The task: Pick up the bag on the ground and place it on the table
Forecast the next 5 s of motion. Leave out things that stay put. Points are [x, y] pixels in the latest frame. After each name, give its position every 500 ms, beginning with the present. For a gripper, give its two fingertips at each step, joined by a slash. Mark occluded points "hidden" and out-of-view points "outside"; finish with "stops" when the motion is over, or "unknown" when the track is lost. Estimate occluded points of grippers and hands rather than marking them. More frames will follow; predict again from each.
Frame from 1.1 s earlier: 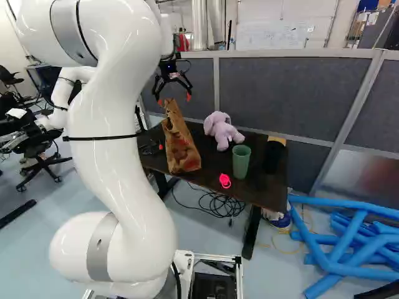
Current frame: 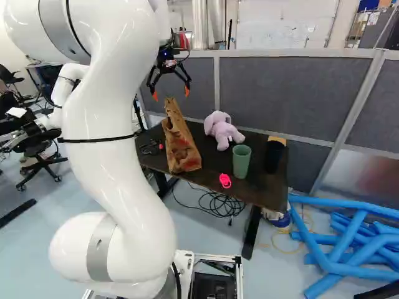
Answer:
black gripper with orange fingertips: [156, 102]/[186, 97] [156, 102]/[186, 98] [156, 102]/[186, 98] [156, 102]/[186, 98] [156, 102]/[186, 98] [156, 102]/[186, 98] [156, 102]/[186, 98] [158, 103]/[187, 99] [159, 106]/[188, 101] [162, 109]/[191, 105] [164, 114]/[193, 110]

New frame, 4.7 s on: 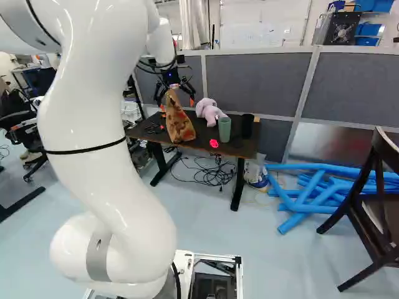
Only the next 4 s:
black gripper with orange fingertips: [163, 111]/[191, 106] [165, 117]/[194, 112] [167, 123]/[196, 118] [168, 130]/[198, 126] [169, 136]/[199, 132] [169, 140]/[200, 136] [169, 143]/[201, 139] stops

